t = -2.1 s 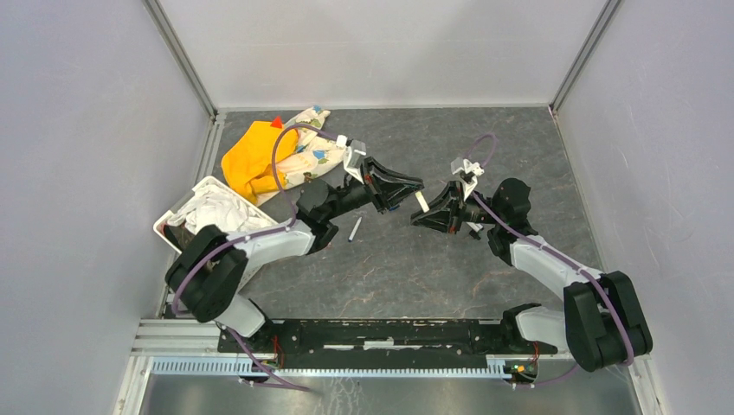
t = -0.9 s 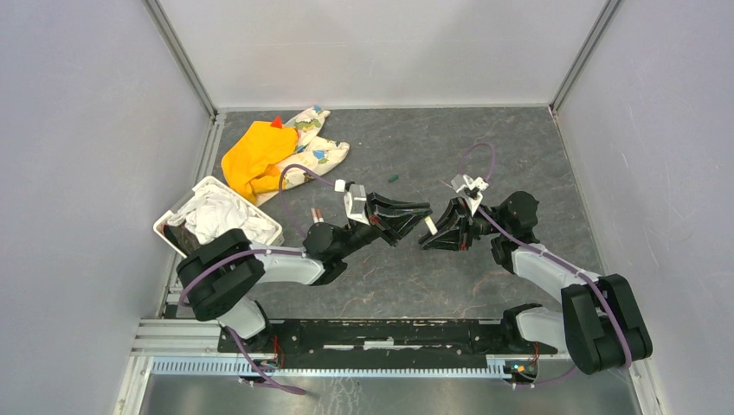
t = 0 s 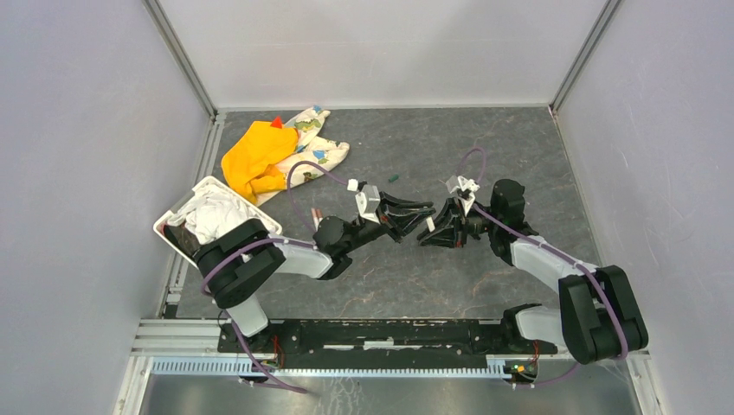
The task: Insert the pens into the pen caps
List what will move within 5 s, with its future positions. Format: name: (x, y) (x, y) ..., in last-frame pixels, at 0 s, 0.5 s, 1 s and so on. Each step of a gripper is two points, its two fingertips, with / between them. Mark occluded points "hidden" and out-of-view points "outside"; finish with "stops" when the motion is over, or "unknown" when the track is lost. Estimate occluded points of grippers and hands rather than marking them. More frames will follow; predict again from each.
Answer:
white pen with yellow tip: (430, 225) (431, 223) (432, 225) (430, 218) (426, 204) (427, 195) (425, 194) stops
yellow pen cap: (428, 214) (428, 210) (428, 213) (426, 207) (423, 193) (423, 183) stops
robot's left gripper: (436, 214)/(437, 215) (438, 212)/(438, 214) (434, 216)/(434, 218) (432, 202)/(433, 204) (430, 204)/(439, 219) (407, 200)/(423, 225) (421, 165)/(433, 186) (432, 172)/(438, 185) (430, 172)/(436, 182) (427, 169)/(432, 176) (429, 174)/(429, 174)
robot's right gripper: (417, 238)/(417, 235) (416, 234)/(416, 231) (418, 237)/(417, 234) (415, 229)/(414, 226) (413, 218)/(412, 215) (412, 207)/(412, 204) (408, 211)/(408, 208) stops

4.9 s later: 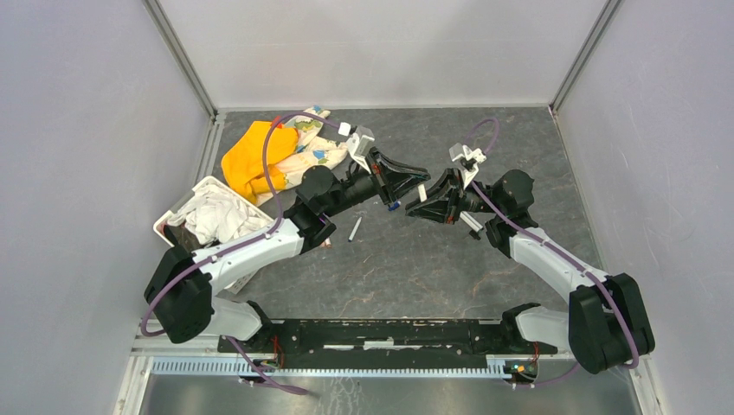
yellow pen cap: (420, 180) (412, 181) (406, 180) (416, 181) (417, 179) (414, 178) stops
robot's left gripper: (429, 173)/(429, 173) (422, 182)/(422, 182) (413, 169)/(413, 169) (431, 181)/(431, 181) (433, 183)/(433, 183) (425, 181)/(425, 181) (420, 172)/(421, 174) (391, 179)/(409, 198) (397, 182)/(412, 200) (406, 173)/(417, 189) (414, 165)/(419, 173)
robot's right gripper: (406, 209)/(406, 206) (406, 216)/(405, 213) (401, 201)/(400, 198) (410, 207)/(409, 204) (410, 208)/(408, 205) (404, 207)/(403, 204) (401, 207)/(400, 204) (397, 196)/(397, 192) (399, 199)/(399, 196) (398, 204)/(398, 201) (398, 206)/(397, 203)

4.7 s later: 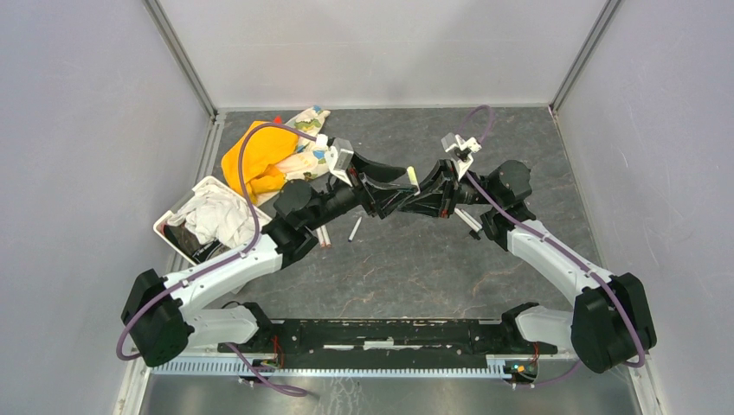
white pen with yellow tip: (414, 186) (415, 187) (416, 201) (415, 208) (412, 201) (411, 198) (413, 196) (413, 196) (409, 198) (373, 211) (337, 227)
yellow pen cap: (411, 173) (412, 175) (412, 189) (412, 196) (409, 189) (408, 187) (411, 184) (411, 184) (406, 182) (370, 192) (334, 204)
robot's left gripper: (406, 169)/(417, 185) (417, 169)/(418, 170) (417, 196)/(417, 196) (420, 195)/(420, 195) (411, 198)/(414, 201) (400, 204)/(411, 216) (410, 200)/(416, 207) (413, 194)/(417, 199) (417, 193)/(417, 193) (382, 195)/(382, 195) (337, 210)/(337, 210)
robot's right gripper: (398, 205)/(397, 202) (398, 206)/(397, 202) (404, 221)/(403, 218) (401, 226)/(400, 223) (397, 224)/(396, 221) (397, 216)/(397, 213) (397, 215)/(397, 212) (397, 215)/(397, 212) (397, 215)/(397, 211) (412, 216)/(418, 191) (429, 213)/(440, 188)

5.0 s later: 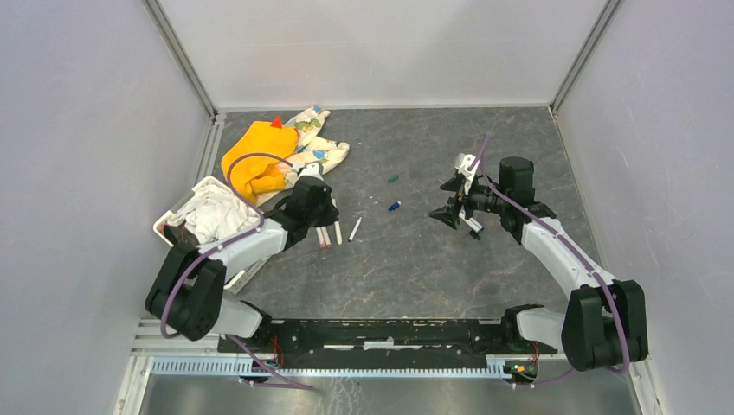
white pen with blue tip: (354, 229) (354, 229) (354, 229) (354, 229) (354, 229) (354, 229) hidden hidden (338, 217) (341, 217) (347, 217)
robot's left gripper: (335, 211)/(335, 211) (331, 213)/(331, 213) (323, 216)/(330, 214) (326, 205)/(334, 202) (347, 209)/(355, 208) (354, 223)/(363, 223) (355, 226)/(363, 228) (343, 214)/(352, 215) (330, 212)/(338, 213) (331, 213)/(337, 213) (341, 212)/(341, 212)

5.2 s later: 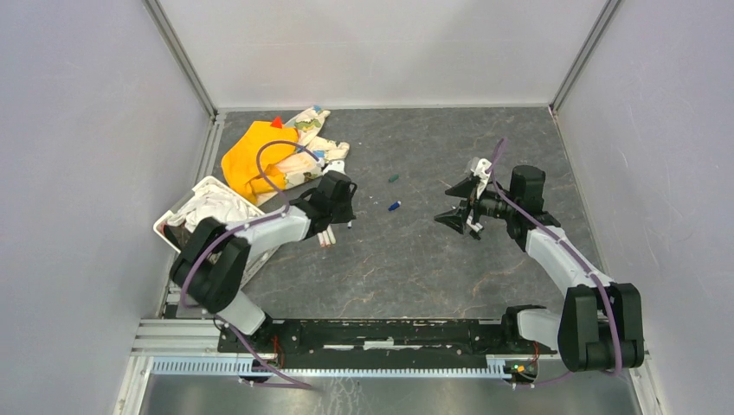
white pen with blue tip: (350, 217) (364, 214) (379, 212) (395, 209) (410, 207) (417, 208) (417, 211) (418, 212) (420, 211) (421, 211) (426, 208)
robot's left gripper: (350, 211)/(350, 211) (397, 199)/(397, 199) (413, 198)/(413, 198) (418, 199)/(418, 199) (402, 192)/(419, 199) (406, 198)/(415, 208) (421, 199)/(421, 200) (426, 204)/(426, 204) (424, 199)/(424, 199) (424, 199)/(424, 199) (409, 194)/(416, 200)
robot's right gripper: (435, 216)/(445, 193) (412, 225)/(420, 210) (408, 216)/(413, 210) (409, 213)/(410, 213) (411, 215)/(411, 215) (412, 221)/(412, 221) (413, 223)/(413, 223) (412, 224)/(412, 214) (410, 219)/(410, 214) stops

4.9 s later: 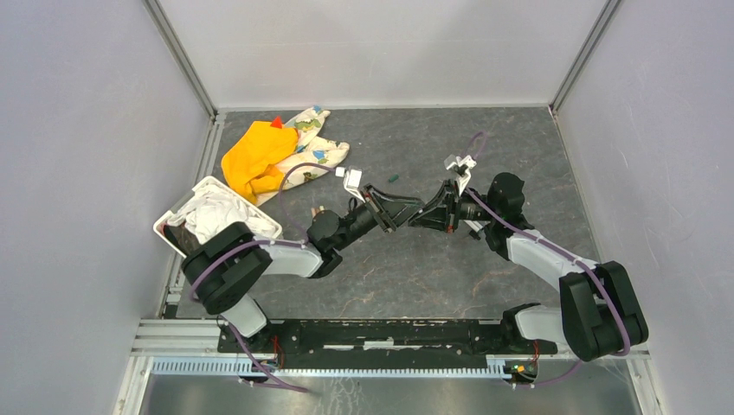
white pen with blue tip: (421, 212) (439, 195) (447, 194) (447, 194) (447, 194) (447, 194) (447, 194) (447, 194) (445, 195) (436, 204) (425, 211)
blue pen cap: hidden hidden hidden (395, 206) (395, 206) (395, 206) (394, 206) (392, 206) (391, 204) (397, 190) (404, 184)
robot's left gripper: (420, 198)/(423, 201) (383, 188)/(407, 199) (385, 197)/(401, 204) (392, 199)/(402, 205) (394, 201)/(401, 206) (394, 204)/(399, 207) (395, 203)/(399, 206) (396, 204)/(397, 204) (396, 197)/(397, 197) (395, 179)/(396, 180) (400, 172)/(400, 173)
robot's right gripper: (409, 220)/(409, 219) (428, 201)/(428, 200) (437, 201)/(438, 200) (438, 201)/(438, 200) (438, 201)/(438, 201) (438, 201)/(438, 201) (438, 202)/(438, 201) (438, 202)/(438, 201) (436, 202)/(436, 201) (421, 213)/(421, 212) (412, 221)/(412, 220)

